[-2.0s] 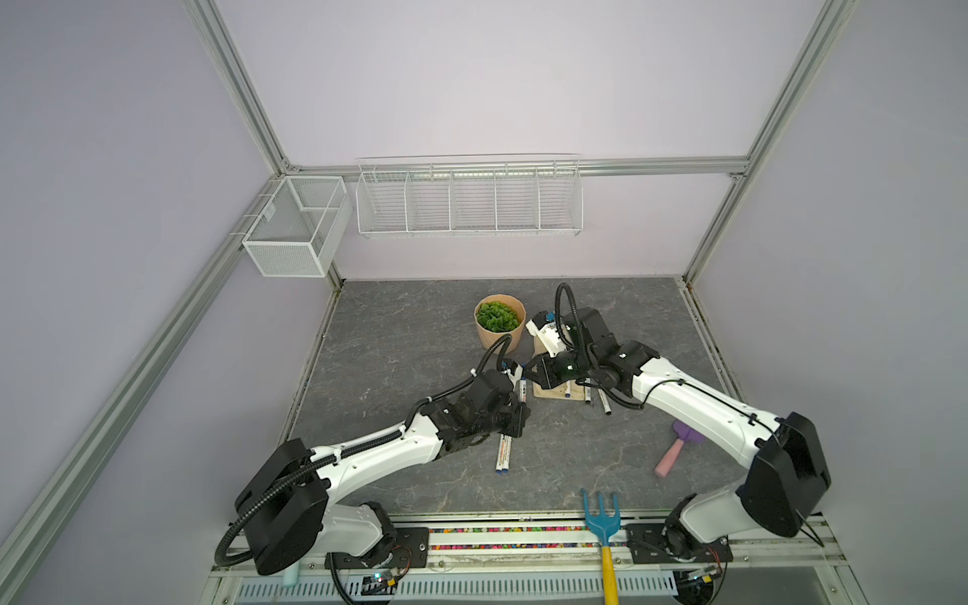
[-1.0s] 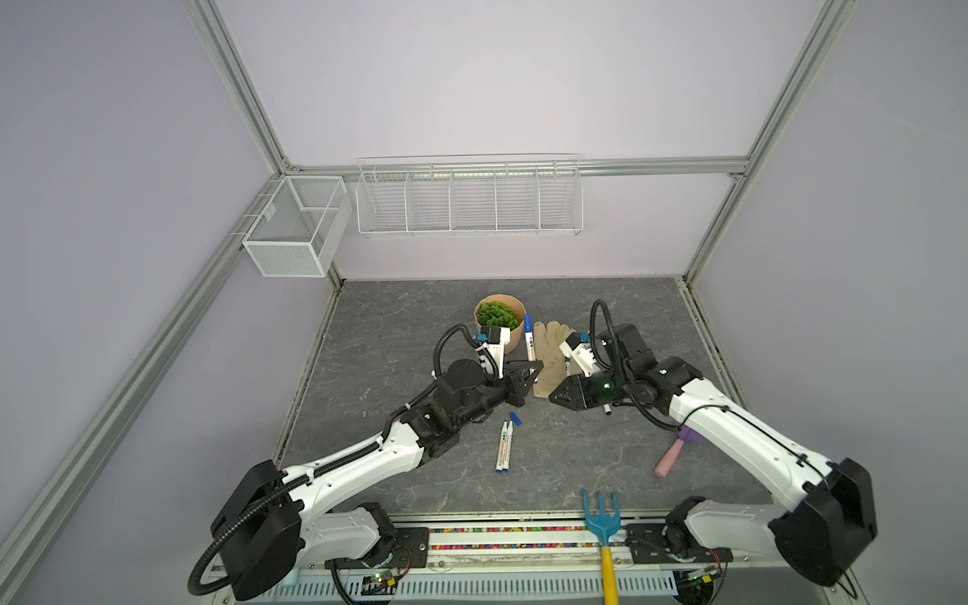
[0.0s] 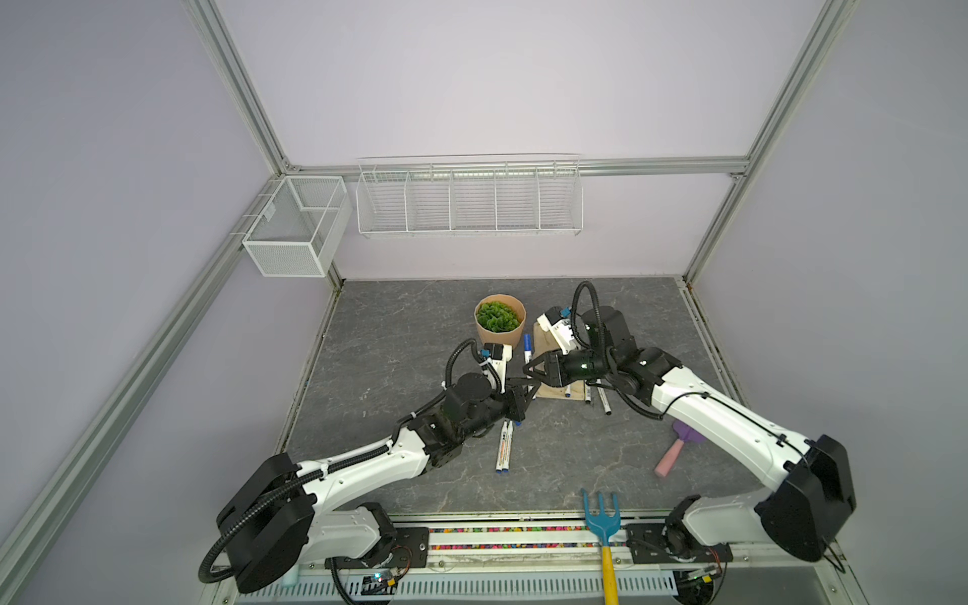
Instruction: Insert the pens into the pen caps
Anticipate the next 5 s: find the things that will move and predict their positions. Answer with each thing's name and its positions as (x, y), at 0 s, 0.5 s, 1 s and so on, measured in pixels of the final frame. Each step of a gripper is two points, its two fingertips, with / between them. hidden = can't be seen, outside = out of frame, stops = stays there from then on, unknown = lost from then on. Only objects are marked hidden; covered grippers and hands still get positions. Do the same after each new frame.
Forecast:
white marker pen: (528, 368) (548, 368) (569, 377) stops
blue pen cap: (528, 342) (543, 339) hidden (567, 357) (567, 357) (567, 357) (567, 357) (567, 357) (567, 357) hidden hidden
white marker pen: (507, 446) (507, 446) (507, 446) (507, 446) (507, 446) hidden hidden hidden hidden (510, 404) (511, 401)
left gripper: (525, 381)/(535, 384) (512, 391)/(531, 395) (487, 409)/(501, 413) (485, 422)/(497, 426) (498, 437)/(510, 440) (500, 442)/(512, 445) (499, 444)/(510, 447) (498, 446)/(509, 449) (499, 436)/(508, 439) (504, 411)/(514, 414) (507, 407)/(517, 410)
right gripper: (523, 366)/(526, 374) (543, 362)/(545, 368) (567, 365)/(573, 370) (572, 365)/(576, 373) (572, 370)/(575, 377) (570, 371)/(574, 379) (569, 371)/(573, 379) (567, 372)/(572, 380) (561, 368)/(564, 375) (514, 378)/(517, 384) (507, 384)/(508, 390)

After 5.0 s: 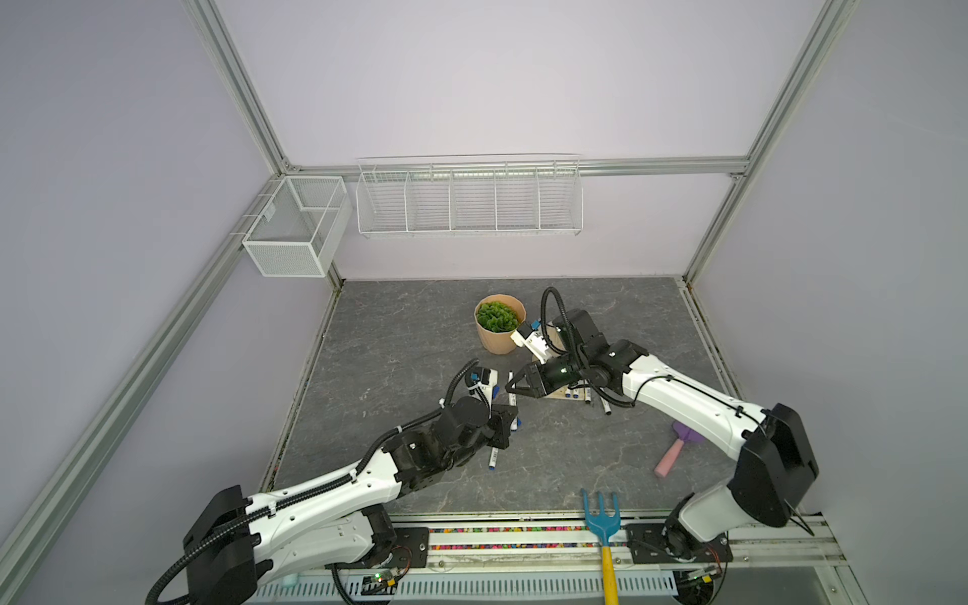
white marker pen: (511, 401) (513, 401) (514, 401) (466, 407) (445, 413) (428, 417) (429, 418) (440, 418) (461, 414) (509, 407) (524, 405)
blue pen cap: (495, 392) (495, 392) hidden (495, 392) (495, 392) (495, 392) hidden hidden hidden (534, 372) (529, 371)
left gripper: (507, 407)/(517, 410) (510, 405)/(522, 408) (511, 407)/(522, 410) (464, 408)/(475, 410) (445, 418)/(456, 418) (430, 427)/(442, 425) (431, 427)/(443, 426) (440, 428)/(452, 427) (458, 427)/(470, 427) (505, 418)/(516, 420) (518, 417)/(530, 420)
right gripper: (507, 384)/(508, 390) (507, 386)/(510, 393) (510, 380)/(511, 387) (507, 378)/(510, 384) (497, 386)/(503, 387) (489, 393)/(498, 390) (491, 396)/(499, 394) (499, 396)/(505, 396) (510, 396)/(514, 399) (529, 374)/(531, 379) (526, 367)/(529, 374)

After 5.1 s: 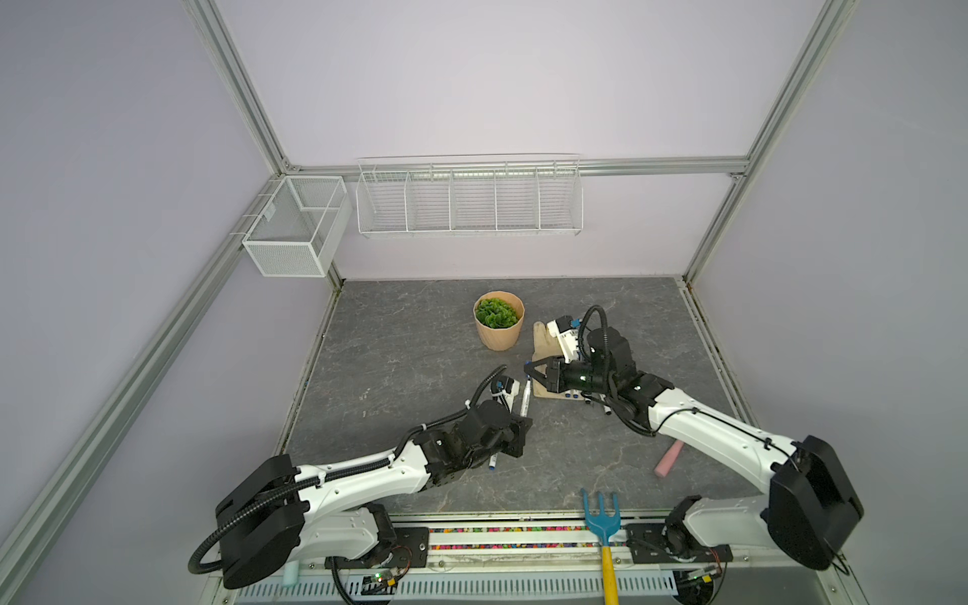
blue pen cap: (528, 371) (530, 378) (532, 368) (532, 371) (532, 378) (535, 378) (537, 374) (537, 379) (537, 385) stops
right gripper: (525, 366)/(528, 374) (526, 373)/(529, 381) (529, 363)/(531, 371) (529, 367)/(532, 374) (529, 375)/(532, 381) (532, 377)/(534, 383) (538, 390)/(540, 398) (536, 383)/(538, 391) (533, 376)/(536, 384) (531, 379)/(534, 387) (529, 385)/(533, 393)

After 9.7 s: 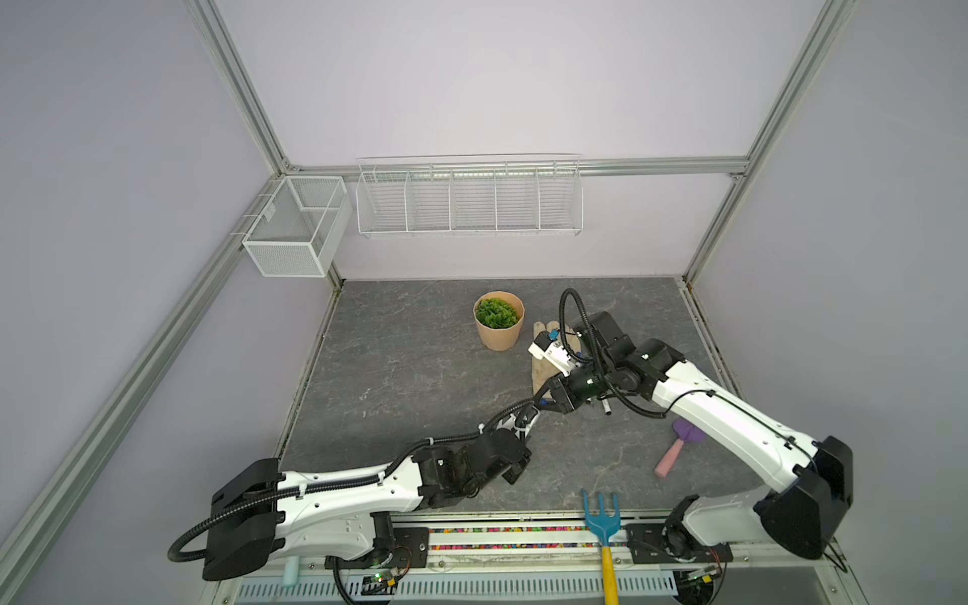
white marker pen: (531, 427) (525, 423) (531, 409) (529, 392) (520, 377) (522, 375) (529, 375) (553, 381) (559, 381) stops
blue pen cap: (540, 404) (535, 402) (538, 385) (528, 367) (513, 353) (518, 350) (528, 349) (553, 356) (557, 360) stops
left gripper: (522, 434)/(531, 439) (516, 430)/(525, 434) (524, 416)/(535, 420) (525, 401)/(537, 403) (518, 390)/(530, 390) (518, 390)/(531, 390) (511, 395)/(525, 394) (481, 418)/(494, 415) (487, 434)/(500, 435) (491, 445)/(503, 448) (493, 451)/(504, 453)
right gripper: (534, 399)/(540, 407) (528, 399)/(535, 407) (531, 382)/(535, 390) (532, 376)/(535, 383) (528, 379)/(531, 387) (522, 375)/(525, 383) (523, 372)/(527, 379) (547, 372)/(553, 377) (552, 363)/(557, 370) (558, 365)/(562, 373) (563, 371)/(567, 380)

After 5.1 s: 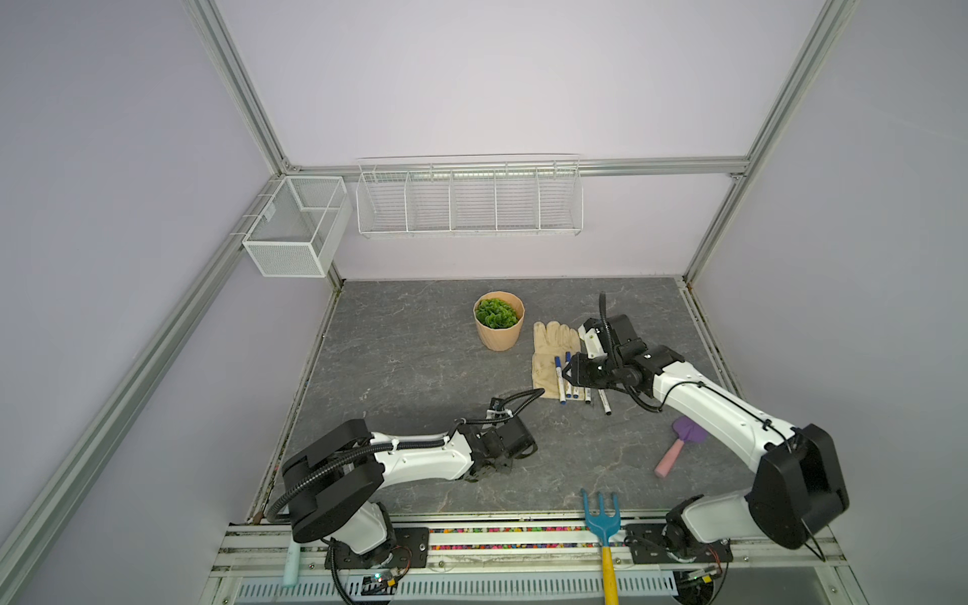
white marker pen: hidden hidden (510, 402) (513, 400) (513, 399) (509, 399) (488, 400) (467, 401) (454, 403) stops
blue pen cap: hidden (516, 419) (516, 419) (516, 419) (516, 419) (516, 419) (516, 419) (516, 419) hidden hidden (498, 431)
left gripper: (493, 451)/(504, 452) (498, 449)/(508, 451) (504, 410)/(514, 411) (507, 406)/(517, 407) (508, 405)/(519, 406) (504, 406)/(515, 407) (485, 407)/(495, 407) (465, 408)/(475, 407) (452, 410)/(464, 409) stops
right gripper: (563, 371)/(567, 380) (560, 371)/(563, 380) (519, 378)/(522, 384) (512, 381)/(514, 388) (508, 384)/(510, 391) (506, 387)/(510, 393) (505, 394)/(509, 400) (503, 401)/(508, 406) (501, 418)/(509, 420) (501, 435)/(511, 437) (513, 428)/(523, 432)

